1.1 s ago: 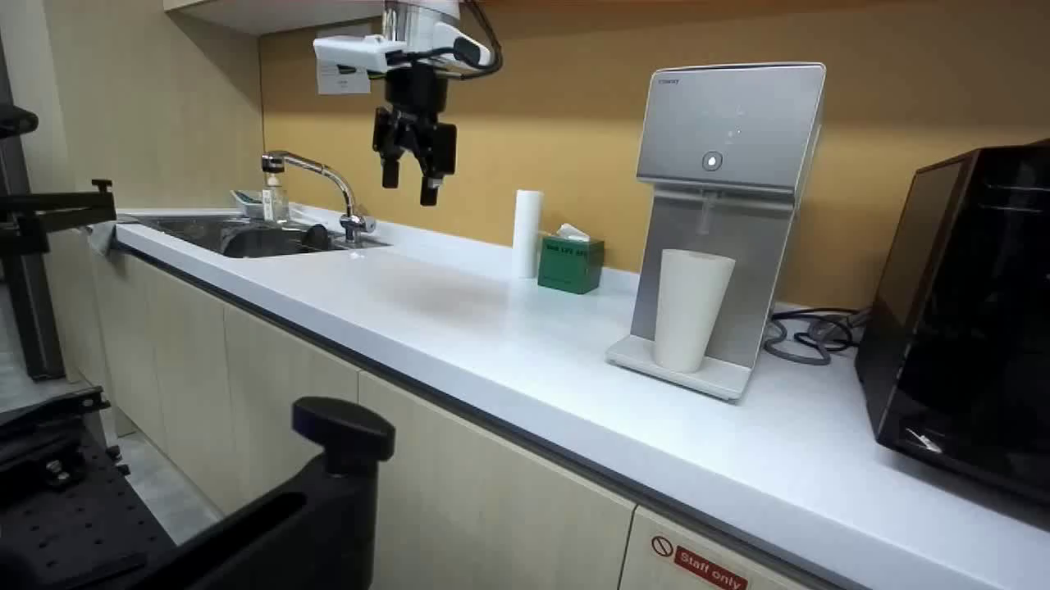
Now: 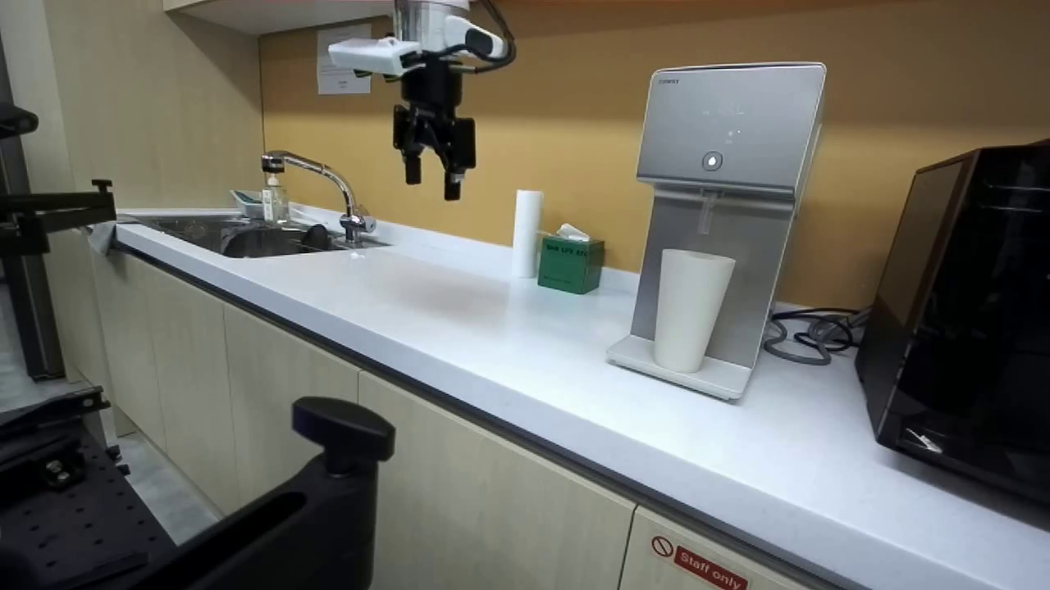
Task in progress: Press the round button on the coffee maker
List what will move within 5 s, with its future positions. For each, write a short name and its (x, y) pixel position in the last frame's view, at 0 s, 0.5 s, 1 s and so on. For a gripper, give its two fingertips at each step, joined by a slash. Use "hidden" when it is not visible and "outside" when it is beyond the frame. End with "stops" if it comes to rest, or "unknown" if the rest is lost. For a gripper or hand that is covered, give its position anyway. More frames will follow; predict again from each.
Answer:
gripper: (451, 199)/(413, 185) (558, 186)/(516, 179) (603, 169)/(556, 166) (605, 171)/(566, 164) (658, 133)/(638, 131) (677, 143)/(677, 143) (686, 149)/(685, 149) (694, 157)/(694, 156) (689, 169)/(688, 169) (699, 170)/(698, 170) (707, 169)/(706, 169)

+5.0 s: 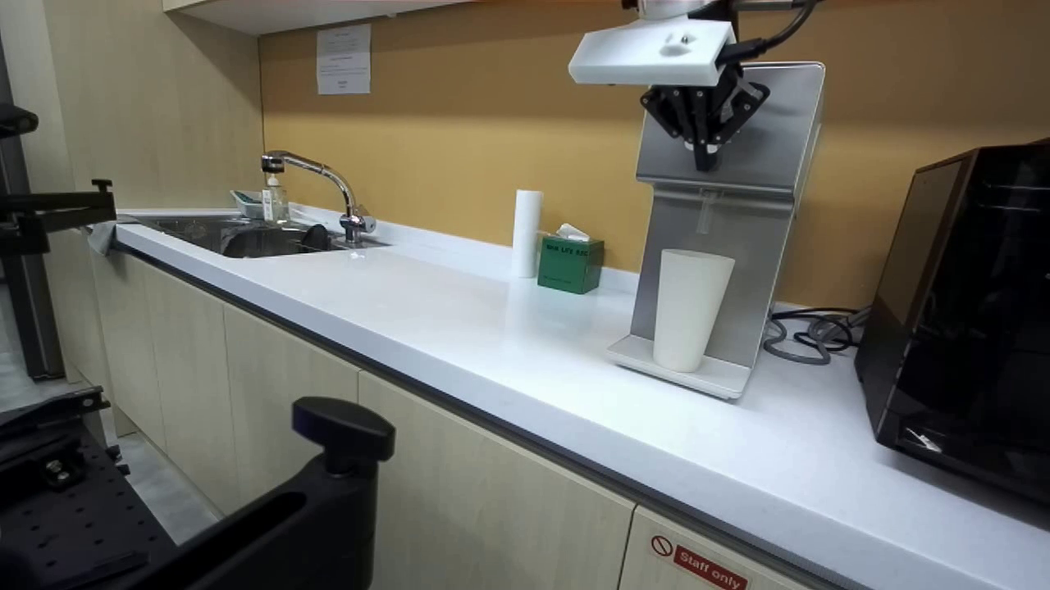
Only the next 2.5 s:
gripper: (707, 169)/(706, 169) (708, 171)/(708, 171) (708, 173)/(707, 172) (713, 171)/(713, 171) (744, 138)/(714, 139) (734, 122)/(660, 127)

